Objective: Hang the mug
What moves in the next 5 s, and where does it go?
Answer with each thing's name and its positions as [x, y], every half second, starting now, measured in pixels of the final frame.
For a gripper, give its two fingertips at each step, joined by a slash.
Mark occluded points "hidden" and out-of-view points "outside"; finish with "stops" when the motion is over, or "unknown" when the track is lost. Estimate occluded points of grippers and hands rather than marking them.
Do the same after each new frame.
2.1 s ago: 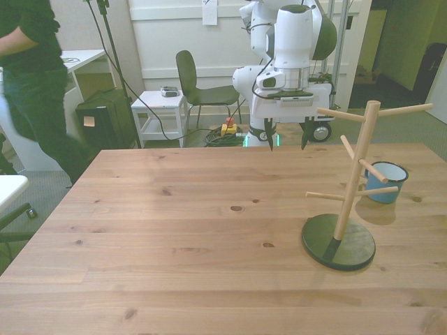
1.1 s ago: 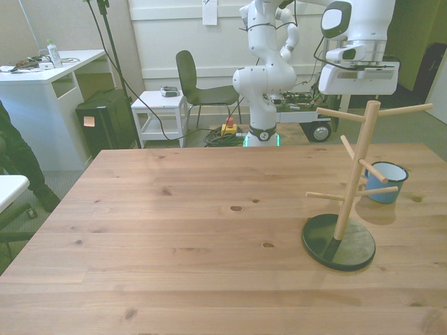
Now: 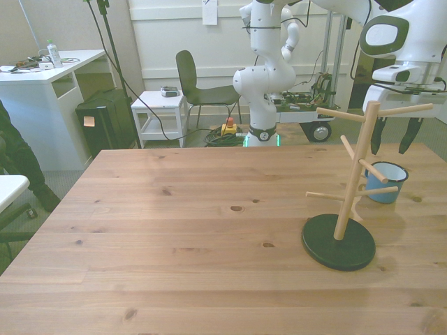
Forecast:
blue enamel mug: [386, 182] [386, 182] [386, 182] [386, 182] [386, 182] [386, 182] [385, 182] [385, 181] [386, 166] [399, 131] [411, 105]
gripper: [375, 151]/[400, 151] [381, 161]/[406, 160] [391, 169]/[415, 167] [393, 175]/[417, 174] [392, 176]/[417, 175] [394, 177]/[411, 176] [396, 177]/[405, 176] [399, 177]/[399, 177] [400, 159]/[400, 159] [417, 119]/[418, 119] [429, 91]/[430, 91]

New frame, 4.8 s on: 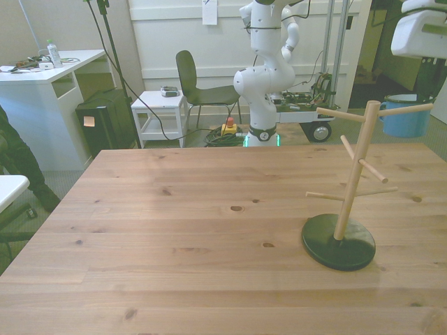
blue enamel mug: [406, 116] [418, 88] [429, 89] [438, 91] [446, 94] [446, 106] [446, 104] [446, 99] [437, 96] [423, 103] [418, 116]
gripper: [424, 106]/[424, 106] [442, 75]/[442, 75] outside outside outside outside outside outside outside outside [445, 84]/[446, 84]

